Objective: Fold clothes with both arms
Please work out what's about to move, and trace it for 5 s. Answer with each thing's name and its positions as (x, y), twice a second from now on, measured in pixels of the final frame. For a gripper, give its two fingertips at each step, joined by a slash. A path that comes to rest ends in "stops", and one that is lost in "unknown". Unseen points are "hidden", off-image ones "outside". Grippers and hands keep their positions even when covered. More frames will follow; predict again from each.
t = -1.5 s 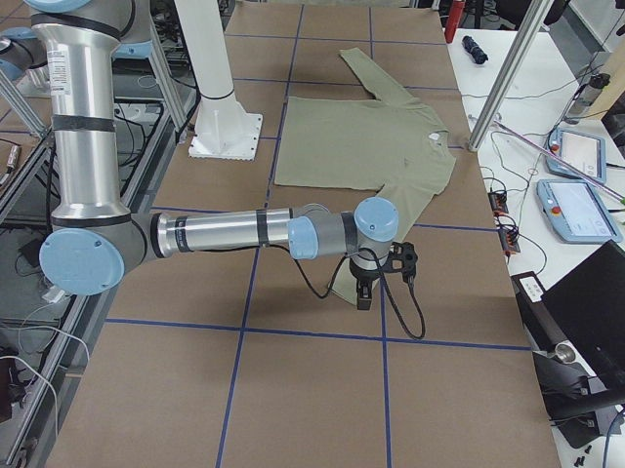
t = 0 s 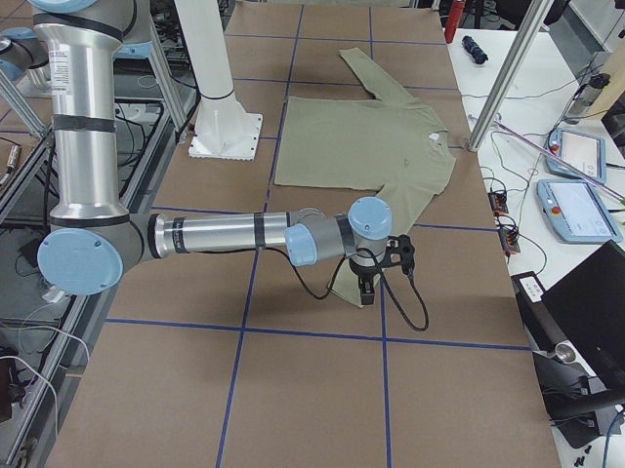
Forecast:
robot's right gripper: (362, 267)/(365, 299) (356, 272)/(360, 303) (368, 279)/(371, 309) (367, 286)/(367, 313) (361, 289)/(360, 314) (360, 292)/(359, 315) (359, 296)/(359, 311) (359, 300)/(359, 301) (365, 273)/(365, 274) (371, 207)/(371, 208) (387, 129)/(386, 130)

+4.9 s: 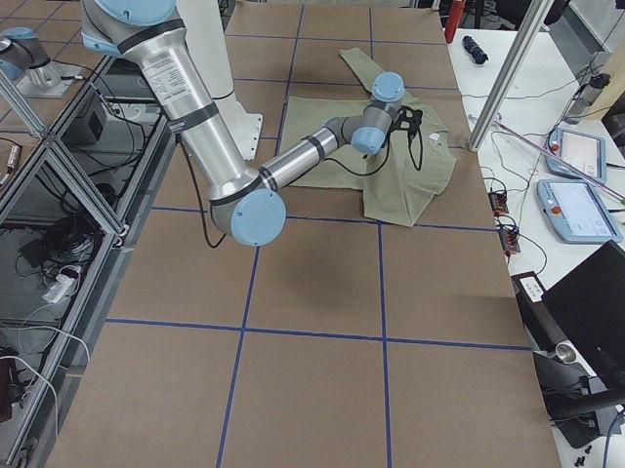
robot's left gripper: outside/(351, 0) outside/(350, 0) outside outside outside (359, 1)/(355, 5) (357, 17)/(354, 21) (357, 33)/(355, 39) (356, 45)/(354, 50) stops
robot's right gripper: (385, 136)/(385, 137) (385, 88)/(384, 89) (374, 78)/(374, 79) (380, 79)/(379, 79) (385, 74)/(382, 83) (385, 62)/(376, 82) (386, 94)/(376, 114) (382, 120)/(371, 141) (380, 130)/(369, 152) stops

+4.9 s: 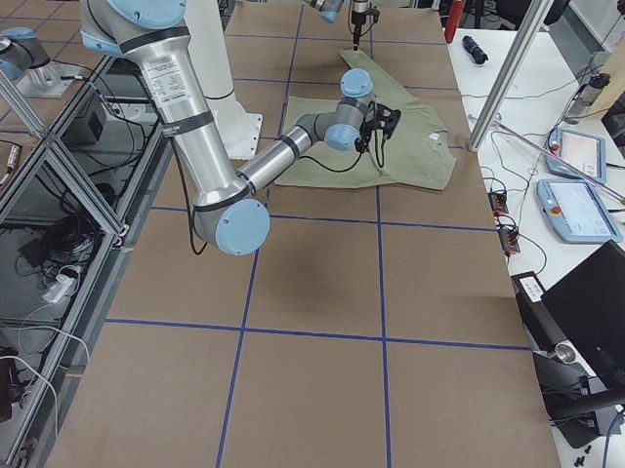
robot's left gripper: (356, 47)/(354, 52) (355, 50)/(354, 54) (356, 52)/(356, 52) (360, 49)/(360, 49) (372, 59)/(372, 59) (381, 87)/(381, 87) (381, 130)/(381, 130) (379, 152)/(379, 152) (377, 159)/(380, 159) (363, 146)/(370, 145) (343, 116)/(348, 114)
robot's right gripper: (378, 129)/(367, 151) (377, 129)/(366, 151) (378, 129)/(367, 151) (375, 134)/(364, 156) (372, 158)/(364, 181) (369, 182)/(363, 207) (368, 197)/(362, 223) (368, 201)/(362, 227) (367, 202)/(361, 229) (368, 197)/(361, 224) (348, 175)/(337, 198)

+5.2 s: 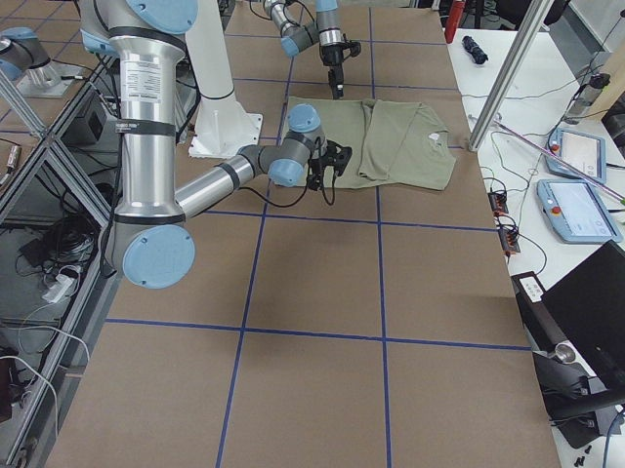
robot's left gripper: (336, 102)/(340, 99) (329, 85)/(332, 82) (329, 84)/(332, 81) (330, 83)/(332, 80) (329, 83)/(332, 80) (329, 81)/(332, 78) (328, 79)/(331, 76) (323, 75)/(326, 73) (315, 74)/(319, 75) (300, 84)/(304, 90) (291, 94)/(294, 100)
robot's right gripper: (333, 167)/(322, 189) (301, 166)/(288, 185) (289, 171)/(277, 187) (283, 169)/(271, 184) (283, 174)/(271, 187) (280, 179)/(274, 186) (278, 181)/(277, 181) (276, 174)/(275, 174) (272, 164)/(272, 164) (277, 160)/(276, 160) (278, 160)/(278, 160)

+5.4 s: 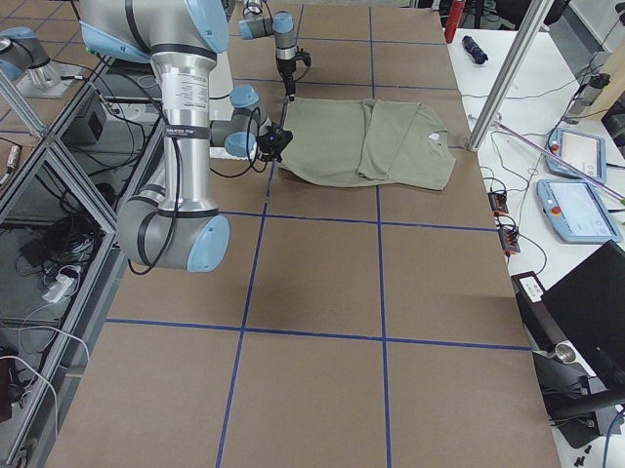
olive green long-sleeved shirt: (366, 143) (366, 143) (366, 142) (365, 141) (362, 140) (350, 140) (358, 142) (371, 144) (380, 144) (386, 144) (388, 145)
robot's left gripper: (289, 96)/(292, 102) (288, 97)/(291, 103) (289, 98)/(290, 102) (289, 98)/(289, 99) (281, 92)/(281, 92) (268, 82)/(268, 83) (289, 74)/(289, 74) (331, 69)/(331, 69) (367, 75)/(367, 75) (392, 84)/(393, 84) (404, 93)/(404, 93)
robot's right gripper: (280, 161)/(279, 161) (283, 161)/(282, 162) (283, 161)/(283, 162) (284, 160)/(284, 161) (269, 163)/(269, 163) (261, 157)/(260, 157) (289, 156)/(289, 157) (333, 154)/(333, 155) (380, 162)/(380, 162) (413, 169)/(412, 170) (420, 178)/(420, 178)

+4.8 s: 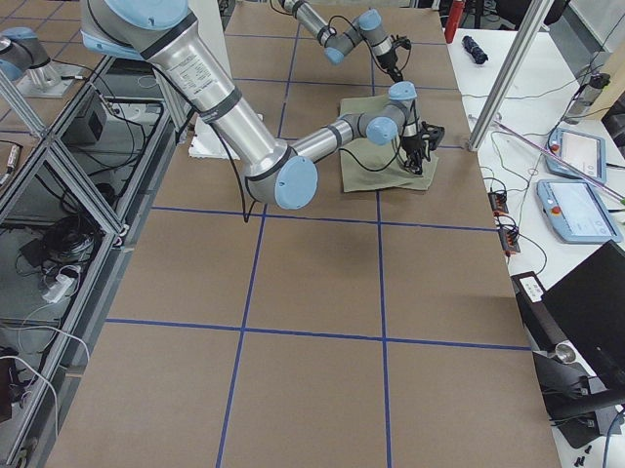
olive green long-sleeved shirt: (388, 144) (388, 146) (388, 146) (388, 146) (388, 146) (388, 146) (388, 146) (388, 146) (388, 146) (377, 153) (362, 161)
robot's left gripper: (402, 92)/(402, 92) (404, 94)/(404, 94) (404, 95)/(405, 95) (403, 92)/(407, 95) (400, 88)/(403, 90) (396, 85)/(400, 88) (397, 85)/(400, 87) (397, 84)/(400, 86) (397, 84)/(400, 86) (397, 83)/(400, 85) (385, 80)/(387, 81)
robot's right gripper: (419, 175)/(419, 175) (421, 180)/(421, 181) (421, 180)/(421, 181) (423, 175)/(419, 181) (397, 174)/(392, 184) (372, 174)/(363, 186) (359, 179)/(350, 192) (356, 182)/(346, 195) (353, 187)/(349, 192) (347, 186)/(347, 187) (307, 186)/(307, 186)

